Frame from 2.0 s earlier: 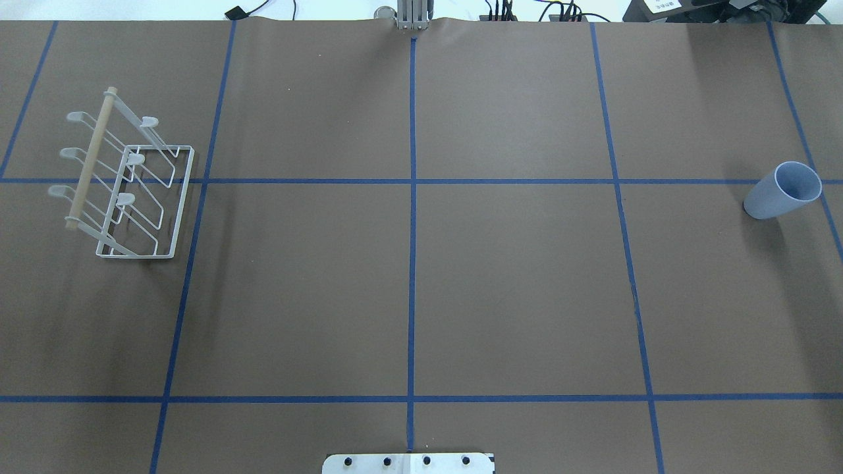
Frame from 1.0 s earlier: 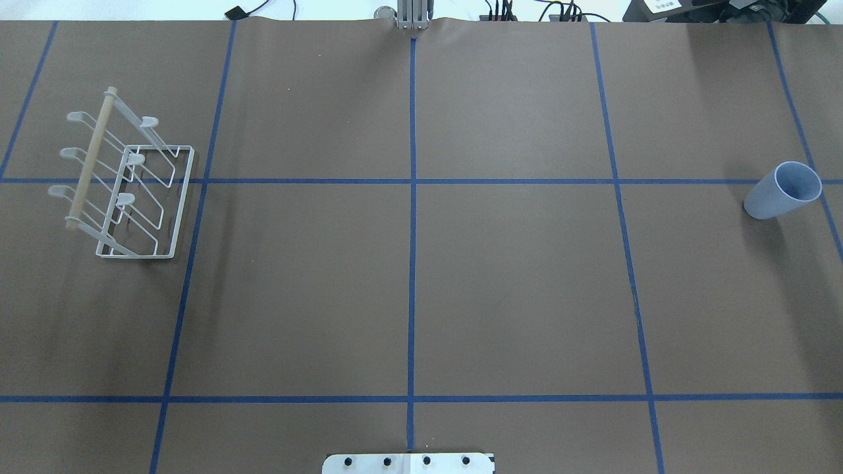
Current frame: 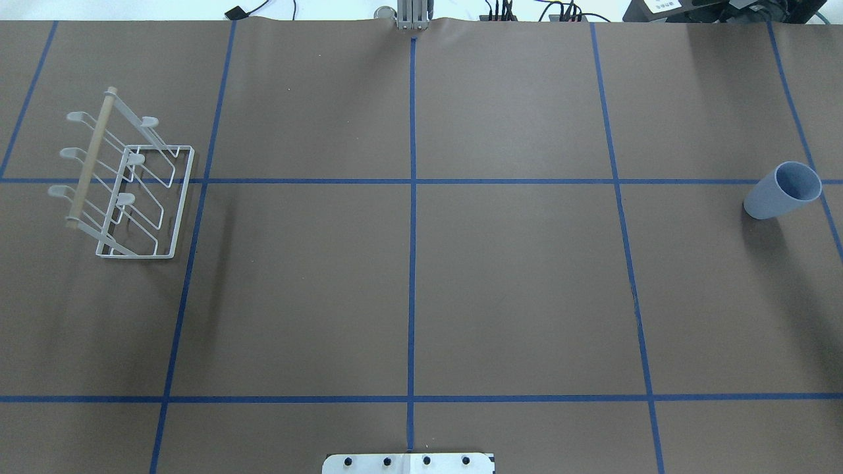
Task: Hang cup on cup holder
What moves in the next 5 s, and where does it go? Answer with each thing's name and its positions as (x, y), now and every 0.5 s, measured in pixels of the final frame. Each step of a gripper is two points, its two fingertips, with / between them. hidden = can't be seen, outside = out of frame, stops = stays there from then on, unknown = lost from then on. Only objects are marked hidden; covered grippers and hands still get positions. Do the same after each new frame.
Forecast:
light blue cup: (782, 190) (782, 190) (782, 190) (782, 190) (782, 190) (782, 190) (782, 190) (782, 188) (772, 168) (743, 137) (714, 98)
robot's right gripper: outside outside outside (817, 173)/outside (802, 184)/(842, 175) (794, 184)/(834, 175) (794, 187)/(831, 180) (800, 187)/(810, 185) (795, 165)/(797, 165) (770, 134)/(771, 134) (742, 99)/(744, 100)

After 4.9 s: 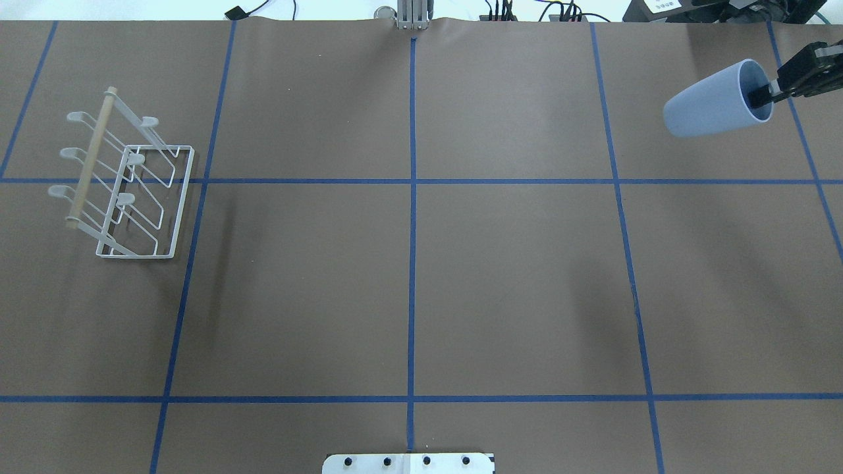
light blue cup: (719, 100) (690, 89) (646, 105) (596, 144) (544, 187) (500, 221) (481, 233) (471, 238) (465, 244) (461, 250) (459, 254)
robot's left gripper: outside (10, 108)/(40, 86) (92, 90)/(102, 46) (181, 104)/(172, 39) (291, 150)/(279, 74) (356, 216)/(352, 144) (381, 243)/(381, 172) (391, 257)/(393, 188) (395, 267)/(399, 198) (399, 269)/(402, 200) (401, 270)/(405, 203)
robot's right gripper: (748, 104)/(750, 104) (719, 97)/(720, 98) (675, 120)/(675, 121) (614, 159)/(614, 160) (561, 205)/(560, 206) (517, 238)/(516, 239) (498, 250)/(497, 252) (490, 253)/(489, 254) (485, 259)/(484, 260) (481, 267)/(480, 268) (479, 269)/(478, 271)

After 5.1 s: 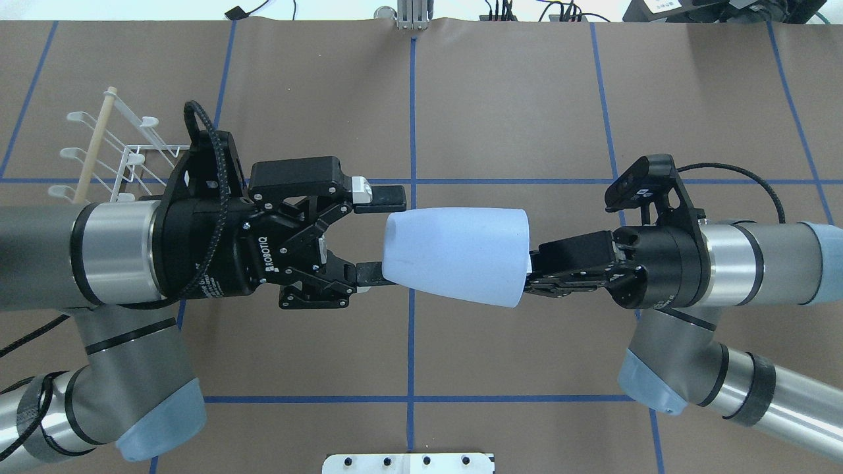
light blue cup: (458, 254) (474, 249) (469, 253) (437, 228) (368, 153) (318, 121) (256, 106) (191, 95) (161, 85) (141, 77) (121, 68)
robot's left gripper: (401, 270)/(405, 203) (413, 266)/(416, 220) (409, 269)/(411, 224) (382, 255)/(382, 210) (314, 169)/(317, 123) (267, 128)/(282, 93) (212, 108)/(242, 84) (138, 85)/(178, 72) (109, 66)/(152, 56) (91, 58)/(132, 49) (77, 51)/(117, 41)
robot's right gripper: (479, 270)/(478, 271) (483, 265)/(472, 281) (511, 258)/(488, 285) (560, 238)/(539, 265) (655, 153)/(638, 179) (735, 121)/(740, 127) (809, 104)/outside outside outside outside outside

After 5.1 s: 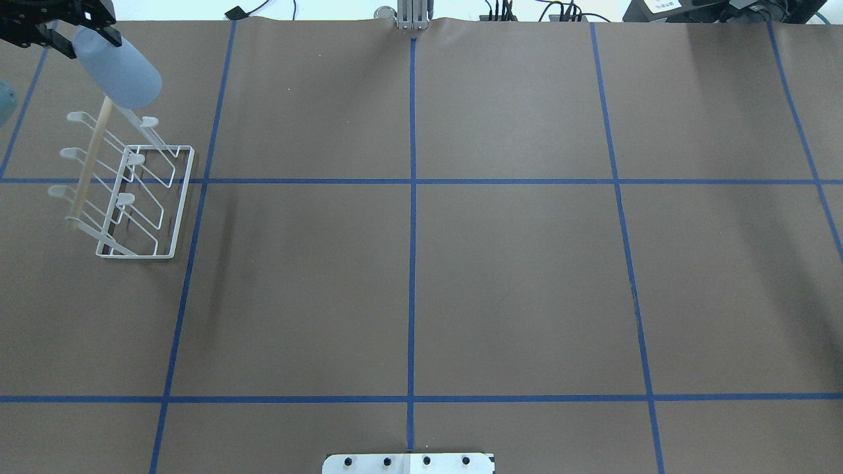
light blue cup: (119, 67) (124, 76) (130, 84) (135, 96) (139, 106) (140, 109) (161, 137) (165, 143) stops
robot's left gripper: (78, 51)/(117, 41) (83, 54)/(123, 45) (93, 65)/(132, 57) (101, 79)/(139, 71) (105, 90)/(142, 81) (107, 92)/(143, 84) (108, 105)/(146, 98) (94, 113)/(147, 103) (58, 81)/(113, 69) outside outside

